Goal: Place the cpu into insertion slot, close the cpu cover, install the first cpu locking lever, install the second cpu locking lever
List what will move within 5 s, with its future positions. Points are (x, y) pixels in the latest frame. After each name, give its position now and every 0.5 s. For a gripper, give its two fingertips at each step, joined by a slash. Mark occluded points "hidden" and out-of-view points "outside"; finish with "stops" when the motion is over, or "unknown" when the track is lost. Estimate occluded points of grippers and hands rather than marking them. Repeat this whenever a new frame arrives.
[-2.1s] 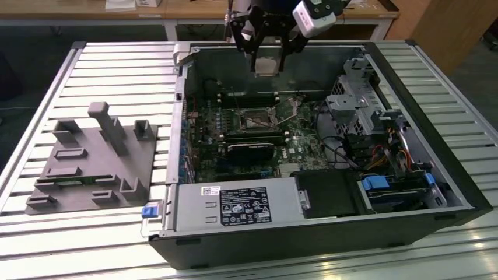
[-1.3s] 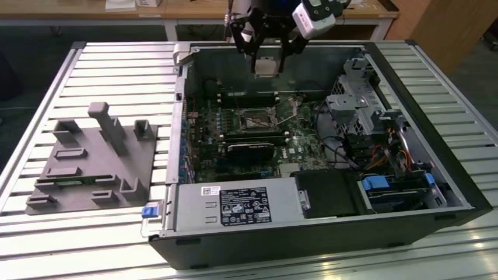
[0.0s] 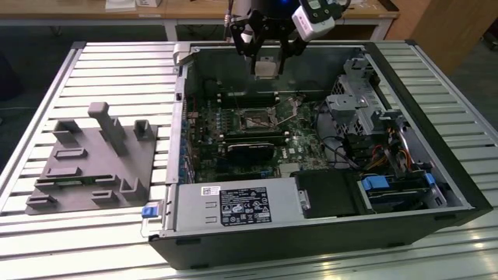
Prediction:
square silver CPU: (265, 69) (265, 70) (265, 71) (265, 73) (265, 74) (265, 75) (265, 76) (265, 78) stops
gripper: (276, 80)/(254, 80) (276, 80)/(254, 80) (276, 81)/(254, 81) (275, 83)/(253, 83) (275, 85)/(253, 85) (275, 86)/(253, 86) (275, 87)/(253, 87) stops

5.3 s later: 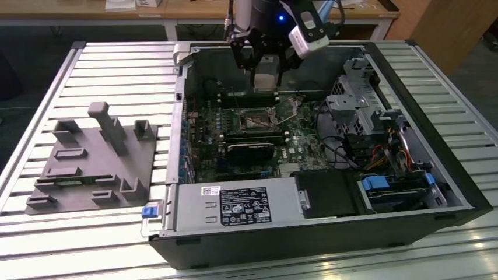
square silver CPU: (265, 82) (265, 83) (265, 83) (265, 84) (265, 86) (264, 87) (264, 89) (264, 92) (263, 95) (263, 98) (263, 101)
gripper: (274, 91)/(253, 91) (274, 92)/(253, 92) (274, 93)/(253, 93) (274, 93)/(253, 94) (274, 94)/(253, 95) (274, 96)/(253, 96) (273, 97)/(253, 97) (273, 100)/(252, 100) (272, 103)/(252, 103) (272, 106)/(252, 106) (271, 108)/(251, 109)

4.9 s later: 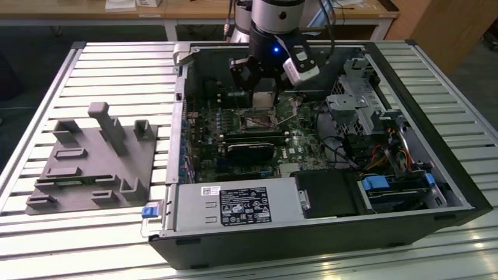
square silver CPU: (263, 100) (262, 103) (262, 105) (261, 107) stops
gripper: (271, 108)/(251, 108) (271, 110)/(251, 111) (270, 112)/(251, 113) (270, 113)/(250, 114) (269, 114)/(250, 115) stops

